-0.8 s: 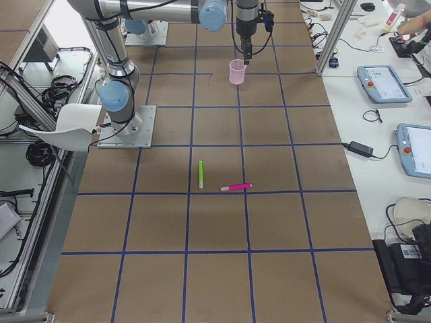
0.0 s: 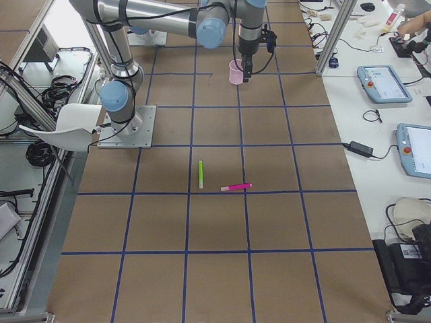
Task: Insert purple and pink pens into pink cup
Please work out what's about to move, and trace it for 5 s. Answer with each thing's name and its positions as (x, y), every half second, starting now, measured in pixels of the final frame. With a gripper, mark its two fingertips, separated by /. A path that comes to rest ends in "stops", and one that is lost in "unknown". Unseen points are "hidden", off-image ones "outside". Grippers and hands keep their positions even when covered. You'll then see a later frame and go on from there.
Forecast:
pink pen: (236, 187) (236, 187) (236, 187) (236, 187) (236, 187) (238, 184) (242, 178) (246, 172) (252, 146) (253, 109) (253, 73)
robot's left gripper: outside outside outside outside (240, 2)/(227, 1) (237, 9)/(225, 8) (234, 12)/(222, 10) (231, 14)/(224, 13) (229, 14)/(226, 14) (229, 13)/(227, 12) (230, 9)/(229, 9)
robot's right gripper: (244, 66)/(245, 81) (245, 127)/(249, 144) (241, 167)/(245, 185) (240, 176)/(244, 194) (241, 179)/(244, 194) (242, 181)/(244, 192) (244, 186)/(245, 190) (248, 183)/(249, 186) (260, 142)/(262, 145) (263, 84)/(265, 86) (260, 45)/(262, 46)

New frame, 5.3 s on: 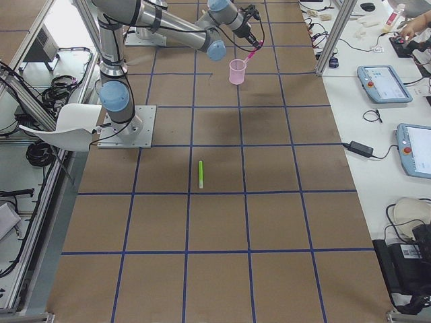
pink pen: (253, 52) (249, 56) (246, 59) (242, 65) (239, 69) stops
purple pen: hidden hidden (237, 2) (237, 6) (237, 9) hidden hidden (232, 59) (236, 71) stops
robot's left gripper: (232, 5)/(230, 5) outside outside (231, 1)/(231, 1) (229, 11)/(230, 12) (231, 30)/(232, 30) (230, 47)/(231, 47) (230, 55)/(231, 56) (229, 48)/(240, 51) (237, 26)/(252, 25) (239, 5)/(247, 6)
robot's right gripper: (258, 47)/(260, 49) (256, 48)/(257, 50) (251, 53)/(252, 55) (250, 56)/(251, 59) (253, 50)/(256, 61) (266, 56)/(269, 68) (261, 65)/(262, 78) (262, 63)/(262, 76) (257, 60)/(257, 74) (253, 53)/(252, 67) (250, 48)/(250, 62)

